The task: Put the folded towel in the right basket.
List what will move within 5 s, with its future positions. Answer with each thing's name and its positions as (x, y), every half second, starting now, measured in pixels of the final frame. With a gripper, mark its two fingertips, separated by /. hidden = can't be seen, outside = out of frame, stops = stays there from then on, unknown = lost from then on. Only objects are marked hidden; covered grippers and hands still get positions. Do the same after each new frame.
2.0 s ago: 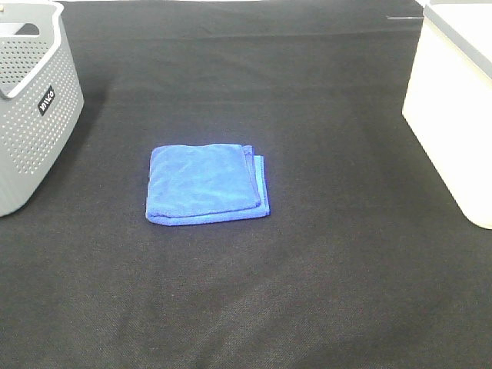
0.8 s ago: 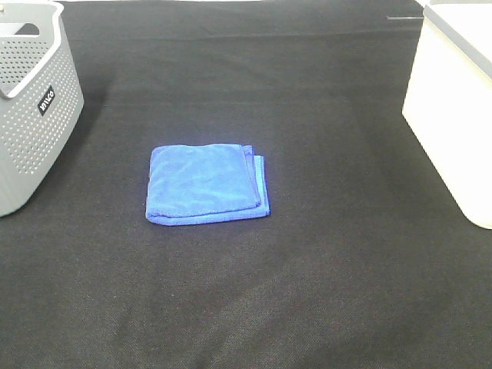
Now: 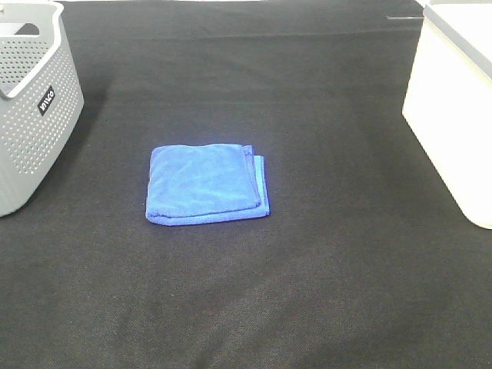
blue folded towel: (206, 184) (206, 184) (206, 184) (206, 184) (206, 184) (206, 184) (206, 184) (205, 185) (197, 186) (190, 187) (220, 153)
black robot gripper: outside outside outside outside outside (389, 9)/(424, 41) (247, 129)/(302, 153) (237, 161)/(286, 183) (201, 173)/(248, 189) (189, 186)/(217, 193) (216, 145)/(227, 150)

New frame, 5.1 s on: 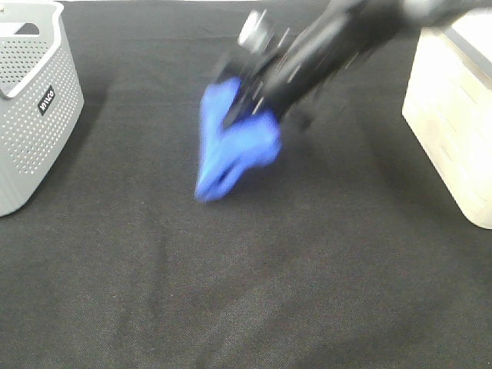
black robot gripper: (224, 127)/(234, 132) outside outside outside outside (469, 30)/(490, 42) outside outside outside outside outside

